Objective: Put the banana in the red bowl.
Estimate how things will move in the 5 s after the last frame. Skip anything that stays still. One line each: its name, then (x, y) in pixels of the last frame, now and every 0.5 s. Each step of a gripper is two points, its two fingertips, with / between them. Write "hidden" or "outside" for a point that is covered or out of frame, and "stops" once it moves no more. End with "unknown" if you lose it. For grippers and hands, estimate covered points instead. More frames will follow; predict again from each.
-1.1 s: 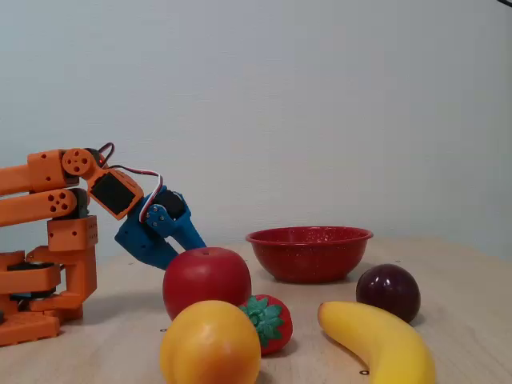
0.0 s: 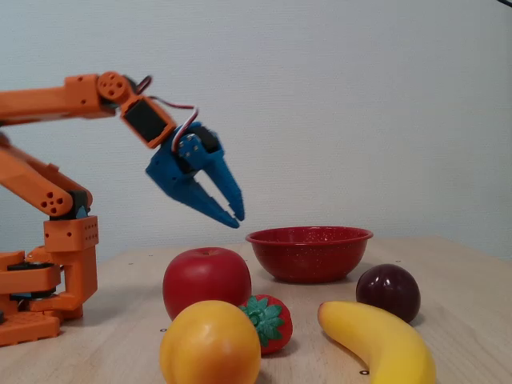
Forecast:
yellow banana: (384, 346) (384, 346) (384, 346) (384, 346) (380, 346) (367, 338) (370, 286) (373, 234) (368, 184) (334, 139) (298, 174)
blue robot gripper: (238, 226)/(242, 219) (290, 232)/(296, 224) (327, 264)/(364, 247) (328, 312)/(422, 277) (328, 357)/(417, 328) (337, 364)/(409, 335) (343, 306)/(415, 281) (349, 247)/(422, 228) (349, 191)/(416, 175) (324, 149)/(362, 123) (289, 186)/(317, 161)

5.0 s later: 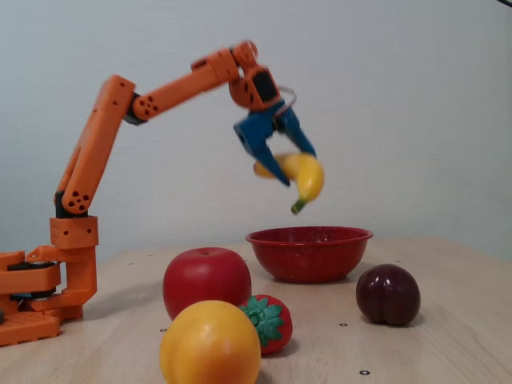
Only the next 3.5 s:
yellow banana: (298, 174) (294, 198) (310, 218) (327, 222) (307, 228) (336, 223) (330, 223) (312, 227)
blue robot gripper: (289, 186)/(317, 161) (286, 210)/(314, 188) (293, 235)/(323, 216) (304, 215)/(327, 200) (308, 146)/(316, 138) (253, 179)/(258, 171) (229, 225)/(234, 217) (216, 267)/(222, 259)

